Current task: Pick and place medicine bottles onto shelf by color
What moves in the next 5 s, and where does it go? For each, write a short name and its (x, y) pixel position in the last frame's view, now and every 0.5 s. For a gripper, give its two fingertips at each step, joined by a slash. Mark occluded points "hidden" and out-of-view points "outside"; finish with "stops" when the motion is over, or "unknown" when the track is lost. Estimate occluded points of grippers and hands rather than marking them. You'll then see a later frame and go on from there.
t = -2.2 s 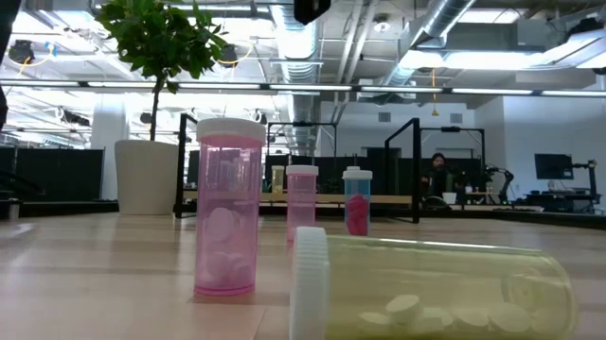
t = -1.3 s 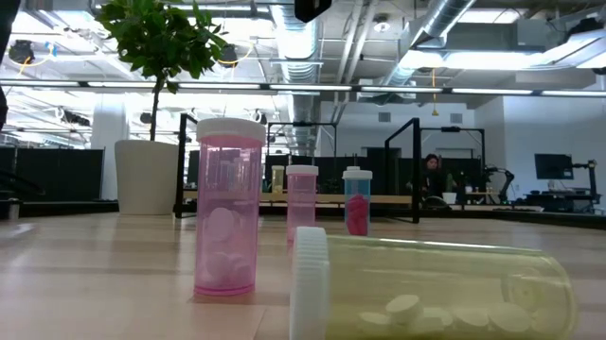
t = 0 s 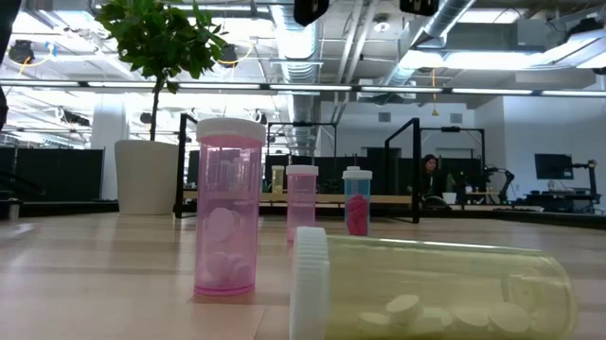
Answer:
pale yellow pill bottle: hidden (384, 33) (371, 101) (366, 156) (360, 157) (361, 157) (366, 165) (370, 174) stops
robot's left gripper: outside (344, 33)/(355, 7) (285, 22)/(294, 3) outside (266, 3)/outside stops
robot's right gripper: outside (381, 22)/(384, 36) (358, 101)/(365, 108) (359, 154)/(369, 156) (357, 151)/(360, 152) (363, 153)/(361, 152) (371, 164)/(370, 162) (373, 173)/(372, 172) (368, 173)/(366, 172) stops

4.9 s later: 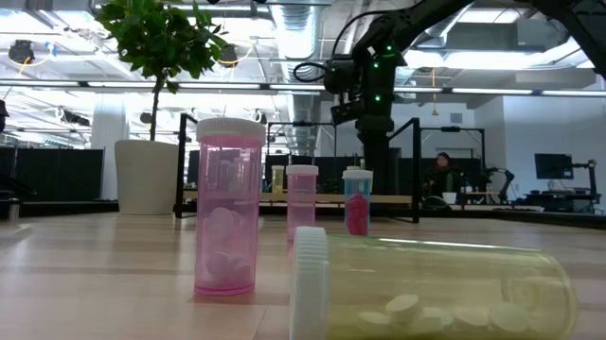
robot's left gripper: (266, 3)/outside (266, 3)/outside (266, 3)/outside (266, 3)/outside (266, 3)/outside (266, 3)/outside (266, 3)/outside (262, 7)/outside (256, 17)/(263, 1) (288, 10)/outside outside
robot's right gripper: (367, 173)/(367, 172) (366, 173)/(367, 173) (364, 173)/(365, 172) (365, 173)/(364, 173) (369, 178)/(367, 177) (367, 179)/(366, 179) (371, 161)/(370, 161) (369, 114)/(374, 121) (402, 27)/(403, 47) outside/(583, 20) outside

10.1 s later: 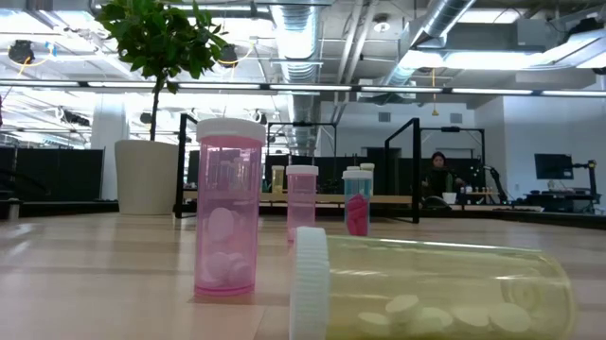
orange pill bottle: hidden hidden hidden hidden (394, 152) (319, 123) (317, 127) (305, 151) (303, 166) (306, 169) (308, 169)
robot's right gripper: outside outside outside (524, 202)/(523, 205) (348, 145)/(362, 150) (301, 109)/(319, 117) (301, 124)/(319, 126) (291, 140)/(309, 140) (288, 154)/(306, 152) (292, 157)/(309, 156) (294, 158)/(311, 158)

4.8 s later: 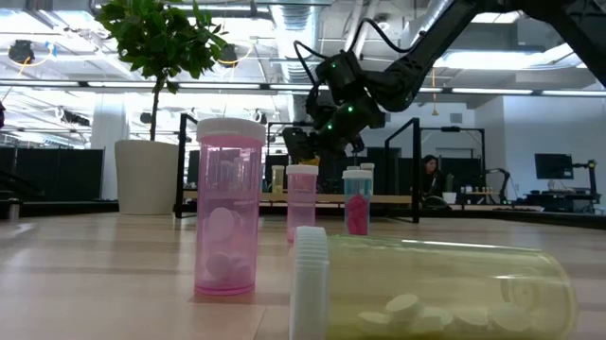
robot's right gripper: (295, 158)/(312, 158) (295, 161)/(311, 161) (292, 165)/(310, 165) (288, 161)/(307, 161) (293, 171)/(311, 170) (292, 169)/(310, 169) (289, 171)/(306, 171) (289, 173)/(306, 173) (281, 171)/(302, 173) (283, 156)/(308, 157) (311, 117)/(329, 122)

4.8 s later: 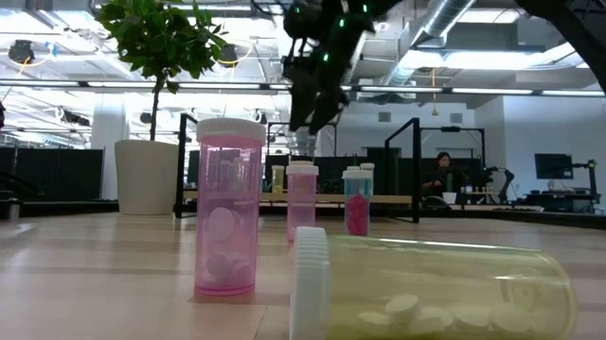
robot's right gripper: (289, 131)/(309, 135) (354, 104)/(362, 111) (433, 84)/(415, 94) outside/(538, 133) outside/(537, 153) (530, 89)/(487, 150) (490, 97)/(460, 151) (402, 78)/(375, 109) (371, 142)/(351, 160) (366, 187)/(351, 192) (366, 195)/(352, 199)

